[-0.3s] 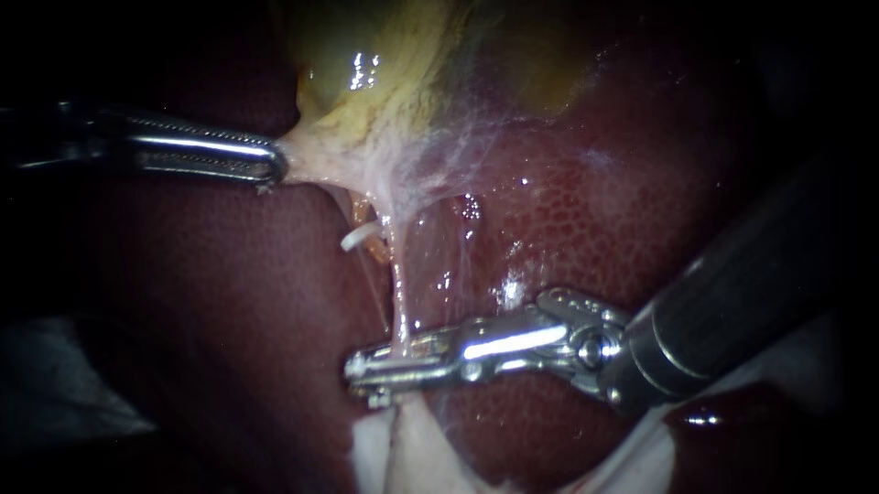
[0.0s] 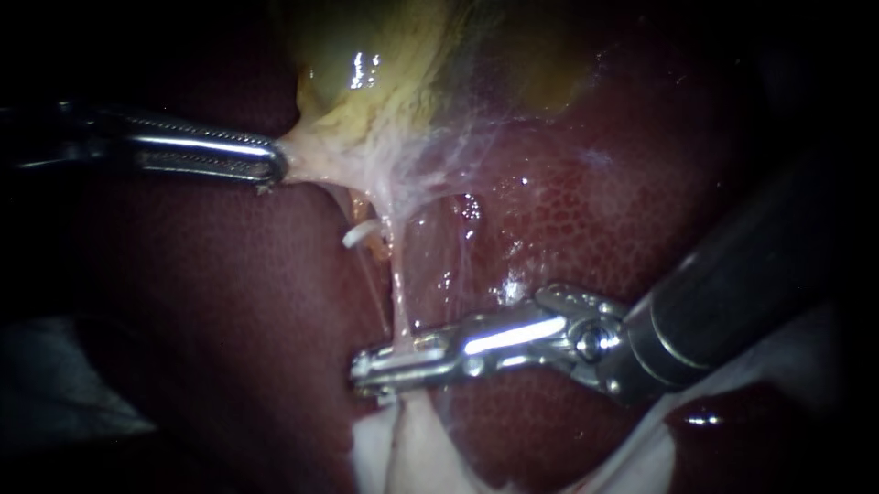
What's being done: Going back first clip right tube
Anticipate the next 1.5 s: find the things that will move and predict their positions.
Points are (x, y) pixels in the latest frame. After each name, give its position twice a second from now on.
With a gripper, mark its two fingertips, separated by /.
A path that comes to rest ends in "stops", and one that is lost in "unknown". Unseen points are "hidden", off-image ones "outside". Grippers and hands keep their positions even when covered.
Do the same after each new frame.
white surgical clip: (391, 364) (409, 343) stops
right gripper: (354, 361)/(354, 387) (411, 283)/(387, 344) (490, 248)/(485, 329) (536, 250)/(537, 336)

